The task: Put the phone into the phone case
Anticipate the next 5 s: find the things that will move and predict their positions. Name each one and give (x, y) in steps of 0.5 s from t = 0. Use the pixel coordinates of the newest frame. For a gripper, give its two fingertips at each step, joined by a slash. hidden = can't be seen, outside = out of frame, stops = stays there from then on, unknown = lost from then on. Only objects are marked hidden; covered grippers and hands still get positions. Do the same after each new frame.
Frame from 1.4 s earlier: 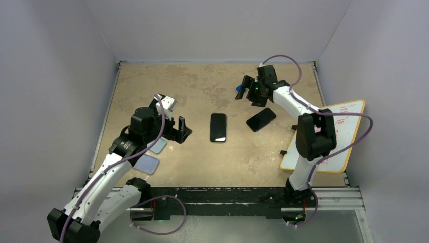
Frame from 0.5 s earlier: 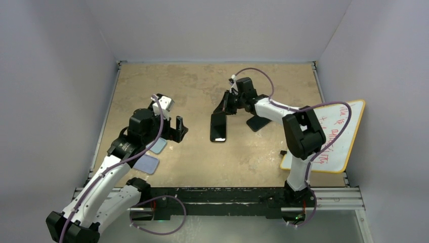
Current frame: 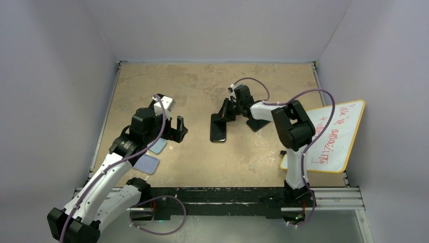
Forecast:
black phone: (156, 107) (156, 107) (156, 107) (156, 107) (156, 107) (155, 107) (156, 109) (178, 118) (189, 128) (192, 131) (192, 133)
robot's left gripper: (169, 122)/(187, 129) (169, 123)/(187, 130) (164, 104)/(182, 106) (149, 101)/(167, 101) (149, 98)/(165, 99) (149, 103)/(165, 104) (152, 106)/(165, 107) (174, 116)/(186, 115) (185, 127)/(196, 124) (188, 131)/(198, 126) (189, 133)/(198, 127)
robot's right gripper: (215, 120)/(215, 120) (220, 112)/(221, 112) (224, 115)/(237, 115) (227, 121)/(240, 119) (228, 124)/(242, 122) (228, 124)/(242, 123) (228, 124)/(242, 122) (229, 129)/(242, 129) (226, 129)/(236, 133) (204, 134)/(211, 136) (193, 135)/(199, 137)

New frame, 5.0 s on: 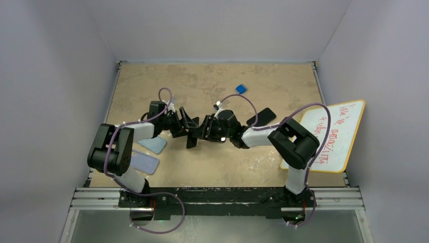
black phone: (192, 133) (195, 131) (199, 130) (202, 127) (205, 127) (209, 127) (222, 128) (236, 129) (228, 131) (212, 133) (201, 137)
light blue phone case: (150, 141) (150, 141) (150, 141) (150, 141) (150, 141) (157, 138) (177, 141) (196, 145) stops
robot's left gripper: (189, 133)/(198, 127) (187, 132)/(196, 125) (171, 121)/(184, 114) (156, 131)/(164, 126) (156, 137)/(161, 134) (165, 133)/(165, 133) (197, 141)/(197, 141) (200, 145)/(212, 144) (179, 125)/(188, 122) (177, 144)/(180, 141) (182, 142)/(184, 141)
robot's right gripper: (193, 135)/(199, 137) (195, 135)/(195, 135) (199, 136)/(199, 136) (203, 132)/(203, 132) (206, 132)/(206, 132) (209, 131)/(209, 131) (232, 132)/(232, 132) (236, 134)/(236, 134) (229, 135)/(229, 135) (213, 137)/(213, 137) (202, 140)/(202, 141)

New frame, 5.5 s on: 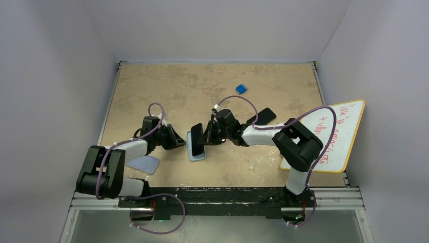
robot's right gripper: (199, 143)/(199, 143) (198, 147)/(198, 147) (197, 148)/(197, 148) (197, 149)/(198, 149) (200, 147)/(204, 147) (202, 146)/(206, 146) (203, 146)/(205, 146) (199, 144)/(208, 144) (194, 143)/(207, 142) (193, 145)/(205, 145) (191, 144)/(201, 145)

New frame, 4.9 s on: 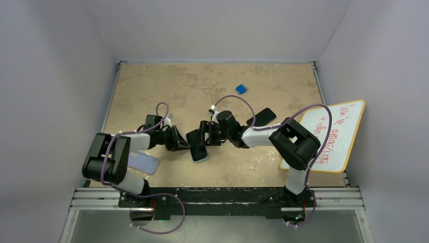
black phone: (197, 146) (195, 145) (195, 145) (195, 145) (202, 133) (204, 127) stops
light blue phone case: (197, 146) (196, 146) (195, 145) (195, 145) (202, 133) (204, 127) stops
robot's left gripper: (189, 147)/(190, 146) (188, 147)/(190, 146) (188, 148)/(190, 146) (188, 148)/(191, 146) (187, 135)/(195, 131) (194, 126)/(196, 123) (202, 126)/(203, 126) stops
robot's right gripper: (191, 144)/(202, 145) (190, 143)/(197, 144) (194, 143)/(196, 144) (197, 143)/(198, 143) (203, 134)/(204, 134) (209, 126)/(209, 126) (206, 126)/(207, 126) (206, 129)/(208, 128) (207, 138)/(209, 136) (208, 140)/(208, 140) (207, 141)/(207, 141)

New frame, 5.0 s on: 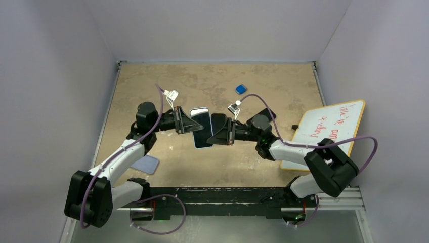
black phone: (202, 128) (202, 128) (204, 134) (205, 136) (205, 137) (204, 128) (203, 120) (202, 119) (200, 119) (201, 117) (193, 103)
light blue phone case: (202, 128) (202, 128) (204, 134) (205, 136) (205, 137) (204, 128) (203, 120) (202, 119) (200, 119) (201, 117) (193, 104)
robot's left gripper: (202, 126)/(203, 126) (203, 127)/(203, 128) (205, 133)/(205, 134) (205, 136)/(205, 137) (205, 134)/(206, 135) (205, 126)/(205, 127) (204, 119)/(204, 119) (202, 117)/(203, 118) (196, 118)/(201, 120) (183, 118)/(197, 121) (172, 124)/(189, 125)
robot's right gripper: (207, 140)/(207, 141) (209, 133)/(212, 131) (208, 123)/(212, 118) (206, 120)/(208, 117) (210, 118)/(210, 118) (210, 120)/(214, 118) (211, 129)/(213, 125) (211, 130)/(211, 130) (210, 131)/(210, 131) (209, 128)/(209, 128) (198, 111)/(198, 111)

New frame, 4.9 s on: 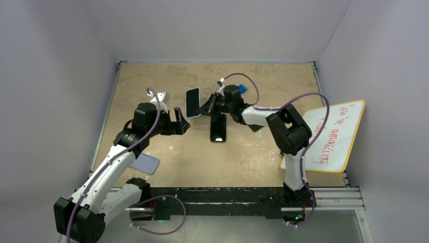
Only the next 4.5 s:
lavender phone case: (141, 162) (141, 162) (141, 162) (141, 162) (141, 162) (141, 162) (159, 150) (182, 146) (189, 147) (192, 148)
robot's left gripper: (172, 124)/(189, 125) (160, 135)/(177, 128) (149, 147)/(164, 135) (146, 156)/(156, 145) (147, 159)/(153, 152) (151, 156)/(152, 155) (168, 146)/(169, 145) (190, 147)/(191, 147) (196, 152)/(197, 152) (189, 147)/(206, 147)
robot's right gripper: (198, 111)/(198, 111) (197, 114)/(202, 117) (198, 102)/(210, 107) (207, 112)/(220, 115) (208, 114)/(221, 117) (212, 115)/(226, 118) (227, 106)/(243, 115) (249, 112)/(262, 124) (255, 113)/(267, 126) (258, 113)/(267, 126)

